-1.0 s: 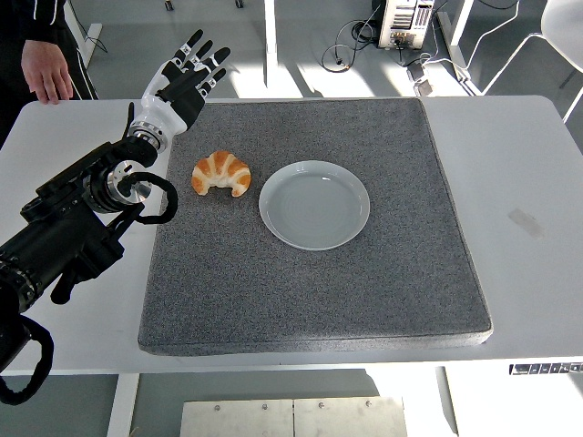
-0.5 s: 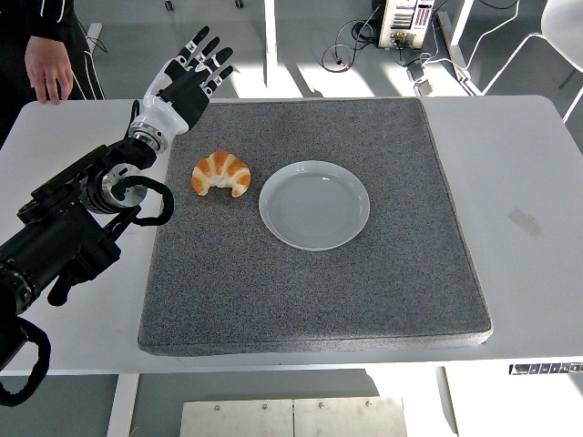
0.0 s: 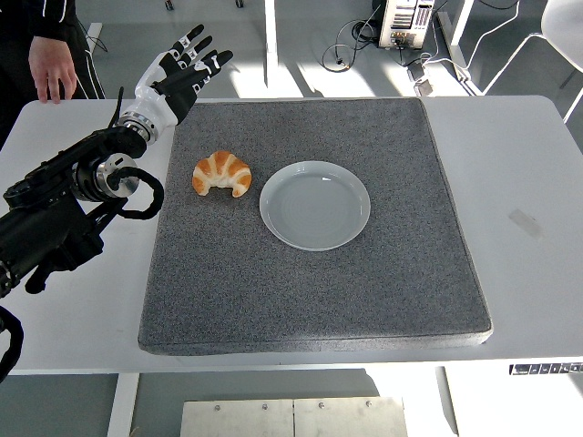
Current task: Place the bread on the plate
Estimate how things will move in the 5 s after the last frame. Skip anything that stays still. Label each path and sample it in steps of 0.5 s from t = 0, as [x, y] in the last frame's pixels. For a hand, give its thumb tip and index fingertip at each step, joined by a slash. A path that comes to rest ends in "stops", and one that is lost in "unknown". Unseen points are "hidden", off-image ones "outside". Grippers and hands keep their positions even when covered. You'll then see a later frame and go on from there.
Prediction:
croissant: [220, 173] [220, 173] [220, 173] [220, 173] [220, 173] [220, 173] [220, 172] [221, 101] [259, 82] [313, 103] [314, 139]
black and white robot hand: [230, 54]/[201, 26] [244, 105]/[226, 45] [209, 142]/[213, 70] [189, 157]/[204, 90] [215, 187]/[231, 125] [221, 193]/[237, 133] [224, 181]/[235, 150] [224, 110]/[237, 81] [262, 91]/[278, 62] [315, 111]/[335, 83] [315, 147]/[335, 121]
human hand: [75, 88]/[68, 98] [71, 89]/[65, 99] [72, 89]/[67, 99] [73, 88]/[67, 98] [73, 89]/[67, 99] [71, 89]/[65, 99] [64, 82]/[59, 90] [72, 49]/[68, 59] [78, 28]/[74, 37] [63, 39]/[56, 49] [60, 43]/[53, 55]

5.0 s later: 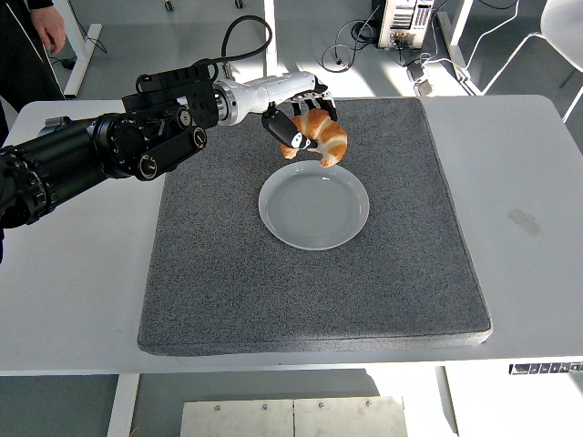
croissant: [315, 137] [299, 184] [295, 193] [292, 197] [301, 192] stops
black and white robot hand: [316, 145]/[335, 119] [301, 190]/[321, 168] [296, 199]/[316, 178] [293, 203]/[314, 181] [289, 204]/[328, 146] [323, 124]/[347, 48] [308, 47]/[300, 0] [234, 1]/[211, 4] [192, 8]/[170, 18] [202, 27]/[183, 40] [217, 44]/[197, 55]
human hand: [60, 43]/[54, 55] [51, 47]/[42, 59] [50, 49]/[40, 61] [48, 50]/[38, 63] [49, 51]/[39, 64] [47, 52]/[36, 65] stops

